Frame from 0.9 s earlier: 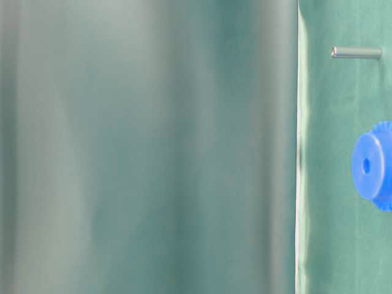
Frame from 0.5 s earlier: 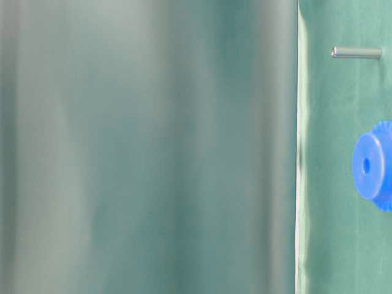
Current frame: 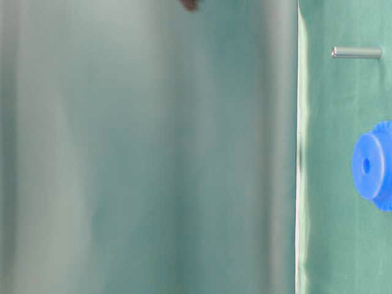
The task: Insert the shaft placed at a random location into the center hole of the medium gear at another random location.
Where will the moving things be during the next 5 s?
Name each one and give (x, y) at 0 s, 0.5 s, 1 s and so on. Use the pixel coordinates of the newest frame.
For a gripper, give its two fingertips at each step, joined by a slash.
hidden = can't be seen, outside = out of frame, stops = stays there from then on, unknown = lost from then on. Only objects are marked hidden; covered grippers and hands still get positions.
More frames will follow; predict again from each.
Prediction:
silver metal shaft: (356, 53) (356, 53) (356, 53) (356, 53) (337, 57) (308, 63) (306, 64) (307, 98) (313, 136) (319, 166) (330, 166)
black robot gripper: (194, 10)/(190, 9) (294, 47)/(279, 46) (349, 60)/(327, 56) (340, 60)/(334, 59) (321, 64)/(315, 63) (291, 71)/(286, 70) (290, 72)/(285, 71) (288, 105)/(284, 104) (293, 144)/(289, 141) (297, 175)/(293, 171) (308, 179)/(304, 175)

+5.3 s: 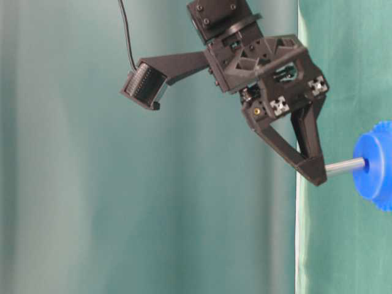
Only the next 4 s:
silver metal shaft: (341, 168) (341, 164) (345, 165) (349, 167) (354, 168) (370, 167) (380, 167) stops
black robot gripper: (320, 184)/(315, 181) (320, 178)/(315, 175) (325, 180)/(320, 176) (329, 181)/(325, 178) (334, 182)/(330, 178) (351, 180)/(346, 176) (361, 180)/(355, 176) (354, 180)/(334, 169) (300, 168)/(283, 156)

